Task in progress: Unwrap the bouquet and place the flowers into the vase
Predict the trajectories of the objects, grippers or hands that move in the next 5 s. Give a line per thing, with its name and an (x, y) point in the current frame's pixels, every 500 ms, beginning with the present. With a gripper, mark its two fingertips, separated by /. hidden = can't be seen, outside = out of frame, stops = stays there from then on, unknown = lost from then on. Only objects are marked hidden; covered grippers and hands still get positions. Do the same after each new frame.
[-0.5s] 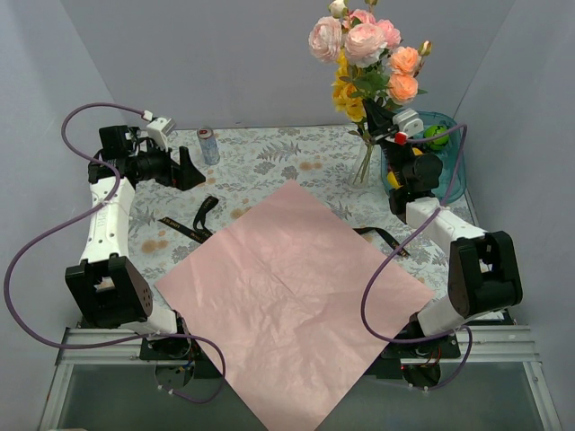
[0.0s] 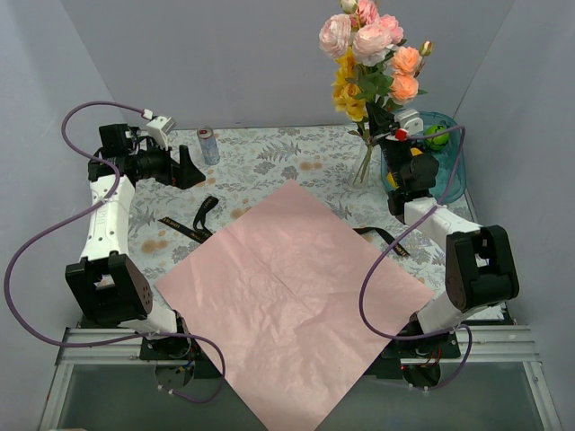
pink rose bunch: (364, 49) (370, 45) (377, 40) (380, 38) (379, 40) (378, 46) (377, 59) (379, 63) (382, 65) (374, 69) (372, 70)
yellow flower stem: (350, 92) (350, 89) (350, 86) (350, 84) (350, 84) (350, 84) (354, 88) (358, 90) (361, 90) stops
peach rose stem: (402, 83) (402, 82) (402, 82) (401, 82) (401, 82) (402, 83) (403, 89) (406, 93) stops
robot's right gripper: (370, 101)/(370, 101) (373, 98)/(373, 98) (381, 88)/(381, 88) (379, 79)/(379, 79) (379, 83)/(379, 83) (379, 94)/(379, 94) (377, 113)/(377, 113) (379, 119)/(380, 119) (379, 120)/(379, 120) (364, 133)/(382, 130) (364, 143)/(390, 139)

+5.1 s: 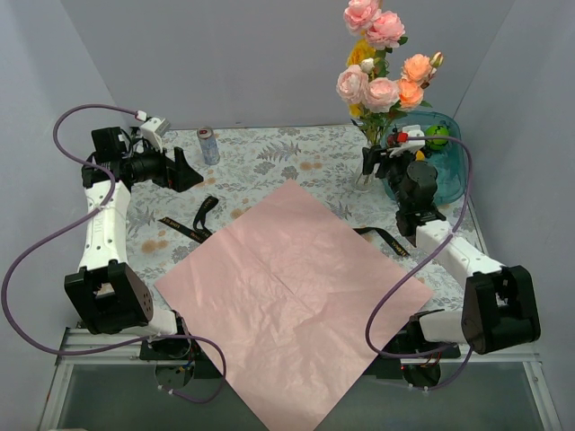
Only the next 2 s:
robot's right gripper: (365, 147)/(390, 143) (372, 136)/(372, 136) (368, 118)/(368, 118) (369, 126)/(369, 126) (339, 158)/(365, 149)

